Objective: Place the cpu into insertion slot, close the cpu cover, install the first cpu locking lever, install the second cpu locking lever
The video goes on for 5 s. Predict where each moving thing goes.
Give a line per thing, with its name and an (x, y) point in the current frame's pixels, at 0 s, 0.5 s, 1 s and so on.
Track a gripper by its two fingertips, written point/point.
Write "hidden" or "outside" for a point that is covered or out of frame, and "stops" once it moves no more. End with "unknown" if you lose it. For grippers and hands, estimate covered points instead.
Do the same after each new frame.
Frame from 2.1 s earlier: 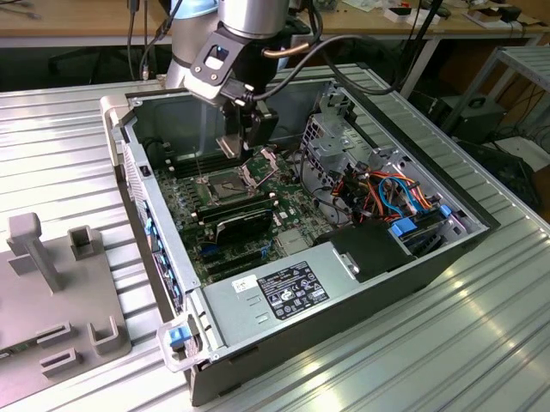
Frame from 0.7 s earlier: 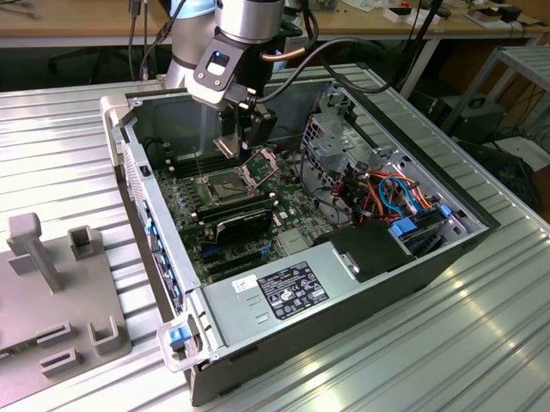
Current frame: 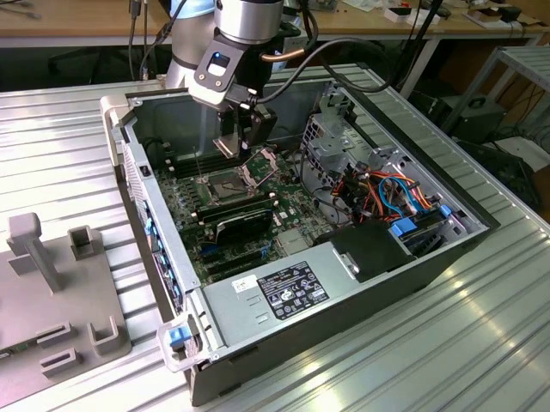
cpu in holder: (234, 145) (234, 145) (234, 146) (235, 147) (235, 149) (235, 151) (235, 153) stops
gripper: (244, 155)/(228, 138) (244, 155)/(228, 138) (244, 156)/(229, 138) (245, 157)/(231, 140) (245, 160)/(232, 142) (244, 163)/(233, 145) (243, 165)/(233, 146) stops

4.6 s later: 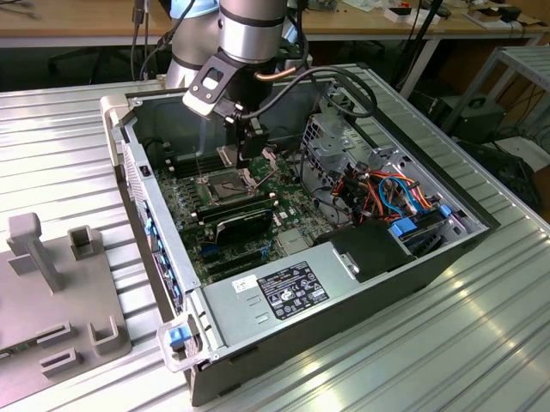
cpu in holder: (235, 154) (234, 158) (233, 161) (231, 164) (230, 167) (228, 169) (228, 172) stops
gripper: (243, 166)/(233, 147) (239, 168)/(230, 150) (238, 171)/(228, 153) (236, 174)/(227, 156) (235, 177)/(226, 159) (234, 179)/(225, 161) (233, 180)/(224, 163) stops

